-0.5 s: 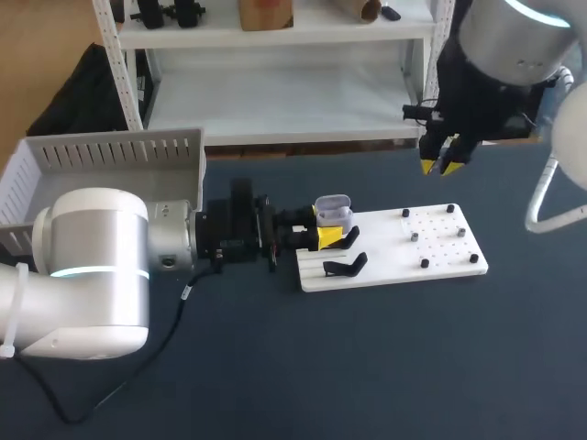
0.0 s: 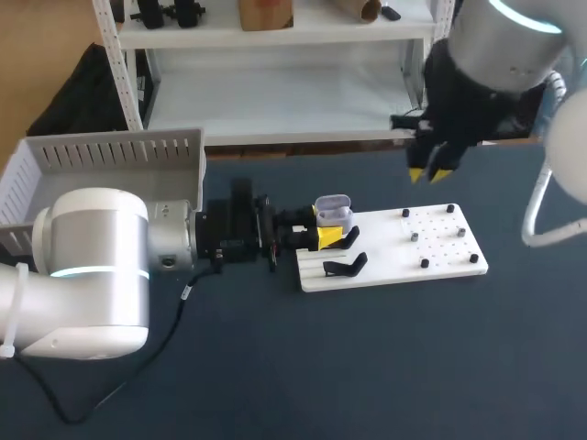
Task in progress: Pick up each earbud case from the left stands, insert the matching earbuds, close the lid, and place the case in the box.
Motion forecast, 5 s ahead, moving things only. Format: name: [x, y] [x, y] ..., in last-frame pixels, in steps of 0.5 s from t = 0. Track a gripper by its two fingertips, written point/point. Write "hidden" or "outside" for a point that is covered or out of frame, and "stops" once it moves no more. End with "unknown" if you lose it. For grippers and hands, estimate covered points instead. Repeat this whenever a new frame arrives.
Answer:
lavender earbud: [425, 175] [382, 194] [338, 213] [328, 211] [331, 213] [330, 215] [328, 214] [327, 214] [327, 214] [327, 214] hidden
robot's right gripper: [418, 176]/[430, 177] [365, 208]/[377, 207] [330, 214]/[341, 211] [321, 212]/[332, 209] [326, 215]/[336, 211] [324, 217]/[334, 214] [316, 221]/[336, 214] [305, 203]/[337, 194] [324, 183]/[357, 178] [341, 193]/[369, 189] [338, 197]/[369, 194]

